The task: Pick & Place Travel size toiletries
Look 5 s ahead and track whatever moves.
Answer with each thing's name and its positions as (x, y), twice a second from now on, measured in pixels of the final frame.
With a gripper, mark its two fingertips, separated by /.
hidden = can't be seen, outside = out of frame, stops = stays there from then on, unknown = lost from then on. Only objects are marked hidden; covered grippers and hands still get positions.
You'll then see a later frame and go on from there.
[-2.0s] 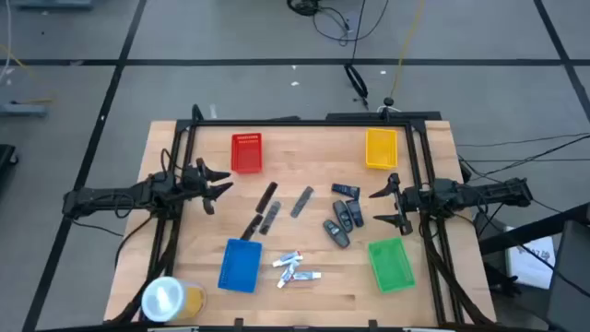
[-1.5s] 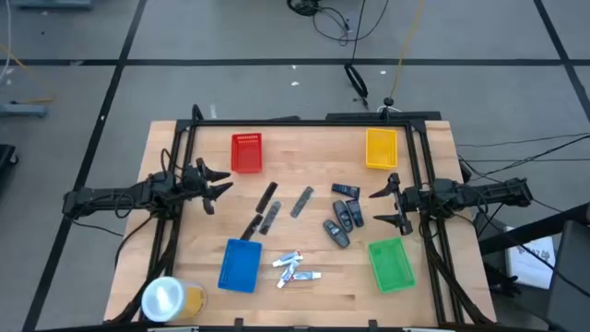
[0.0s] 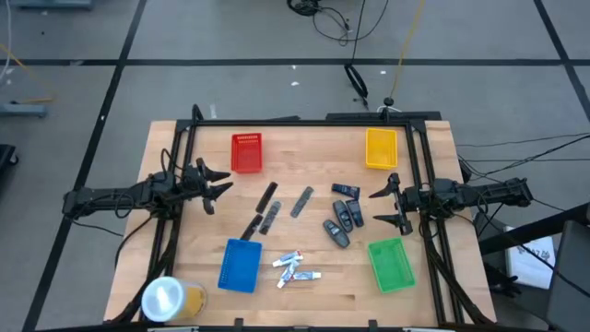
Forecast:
robot's right gripper: (371, 218)/(367, 200) (371, 218)/(367, 200) (371, 218)/(367, 200) (371, 218)/(367, 200) (371, 218)/(367, 200) (371, 218)/(367, 200) (371, 218)/(367, 200) (371, 218)/(367, 200) (373, 215)/(369, 197) (381, 209)/(374, 192) (378, 204)/(374, 187)

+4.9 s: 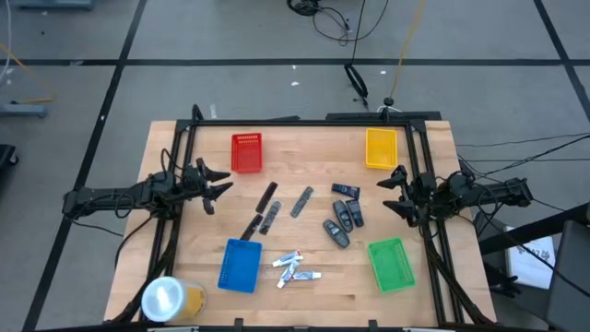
robot's right gripper: (379, 204)/(374, 187) (377, 198)/(374, 181) (375, 197)/(374, 180) (365, 182)/(372, 167) (355, 180)/(364, 166) (354, 184)/(362, 171) (345, 191)/(351, 177) (340, 196)/(344, 180) (343, 195)/(346, 184) (343, 193)/(345, 187) (342, 185)/(344, 179)

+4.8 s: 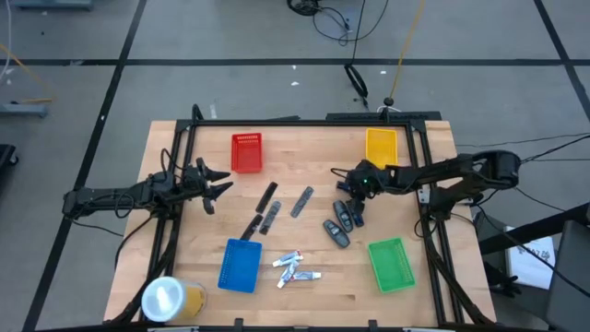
dark navy toiletry tube: (349, 189) (357, 181) (365, 172) (373, 166) (380, 161) (390, 151) (395, 143) (391, 136) (385, 138) (383, 142) (383, 144)
robot's right gripper: (343, 189)/(344, 183) (347, 180)/(349, 174) (359, 171)/(362, 164) (368, 166)/(371, 160) (374, 164)/(378, 158) (390, 147)/(395, 144) (394, 140)/(400, 138) (387, 134)/(393, 132) (379, 136)/(384, 135) (377, 143)/(382, 141) (377, 143)/(382, 142)

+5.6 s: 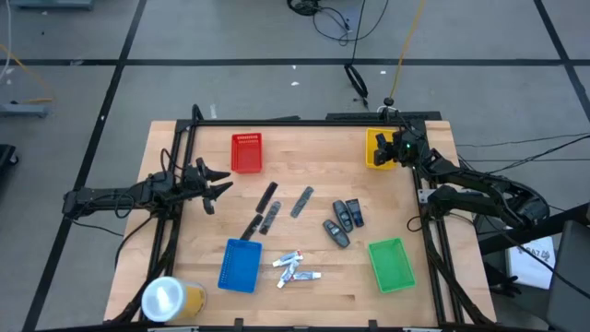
robot's right gripper: (377, 143)/(382, 142) (377, 143)/(382, 142) (377, 143)/(382, 142) (375, 142)/(384, 139) (366, 135)/(374, 130) (356, 157)/(361, 146) (366, 176)/(369, 164) (368, 202)/(368, 189) (360, 210)/(361, 197) (358, 219)/(364, 209) (355, 219)/(362, 211)

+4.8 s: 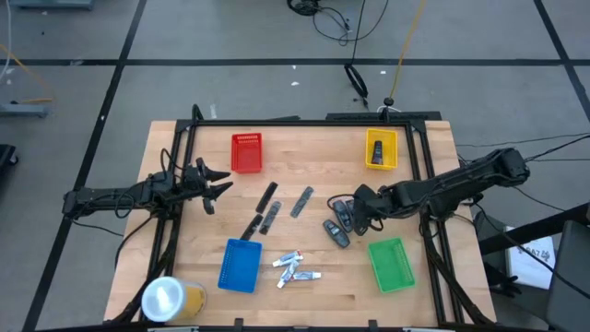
dark navy toiletry tube: (355, 213) hidden hidden hidden hidden hidden (357, 192) (363, 172) (369, 158) (371, 153) (379, 146)
robot's right gripper: (354, 217)/(362, 209) (353, 221)/(360, 213) (352, 216)/(359, 207) (351, 214)/(358, 205) (354, 213)/(359, 206) (354, 211)/(359, 205) (358, 198)/(362, 192) (360, 180)/(365, 174) (366, 162)/(371, 156) (366, 160)/(370, 154) (376, 151)/(381, 146)

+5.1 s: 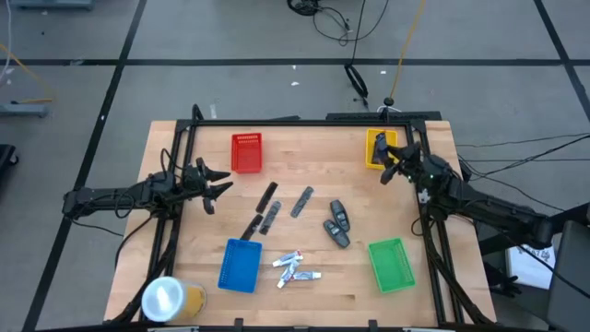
robot's right gripper: (378, 149)/(383, 144) (380, 145)/(386, 142) (377, 147)/(383, 145) (385, 149)/(391, 147) (385, 149)/(391, 147) (382, 148)/(392, 145) (361, 142)/(369, 136) (345, 178)/(347, 165) (336, 207)/(340, 189) (336, 215)/(345, 204) (336, 222)/(344, 212)

